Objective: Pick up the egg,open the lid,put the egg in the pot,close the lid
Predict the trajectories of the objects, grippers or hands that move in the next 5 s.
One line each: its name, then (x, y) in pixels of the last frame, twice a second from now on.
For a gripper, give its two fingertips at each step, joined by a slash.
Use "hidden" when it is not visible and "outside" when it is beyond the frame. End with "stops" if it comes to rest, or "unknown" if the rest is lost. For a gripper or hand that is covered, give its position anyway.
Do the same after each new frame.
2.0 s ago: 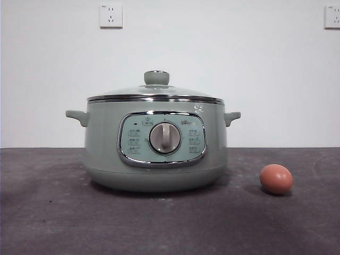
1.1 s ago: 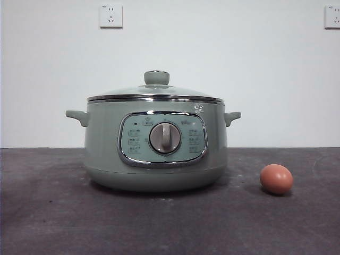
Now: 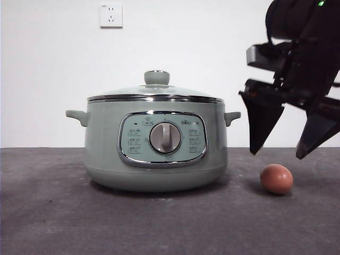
brown egg: (276, 179) (276, 179) (277, 174) (306, 53) (329, 2) (329, 2) (329, 2) (318, 7) (262, 36) (178, 80) hidden
glass pot lid with knob: (156, 90) (156, 90) (156, 90) (156, 90) (156, 90) (156, 90) (156, 90) (144, 67) (114, 10) hidden hidden
left gripper: outside outside outside outside (134, 61)/(170, 48) (143, 82)/(175, 75) (147, 82)/(173, 80) (148, 82)/(172, 81) outside outside outside
right gripper: (253, 154)/(299, 158) (254, 179)/(292, 179) (260, 181)/(291, 177) (284, 57)/(322, 57) (313, 2)/(339, 6) (313, 3)/(339, 7) (313, 3)/(339, 7) (301, 8)/(330, 13) (243, 37)/(277, 43) (161, 97)/(186, 100) (153, 137)/(180, 139)

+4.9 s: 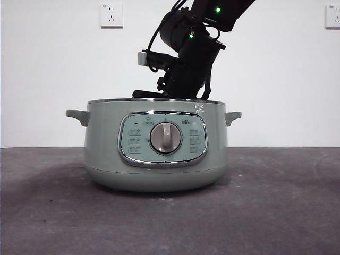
glass pot lid with knob: hidden hidden (90, 2) (134, 51) (149, 77) (154, 84) (156, 90) stops
left gripper: outside outside outside (125, 32)/(153, 32) (140, 63)/(165, 62) (145, 71)/(170, 70) (148, 81)/(172, 80) (148, 82)/(172, 81) (144, 84)/(175, 79) outside outside

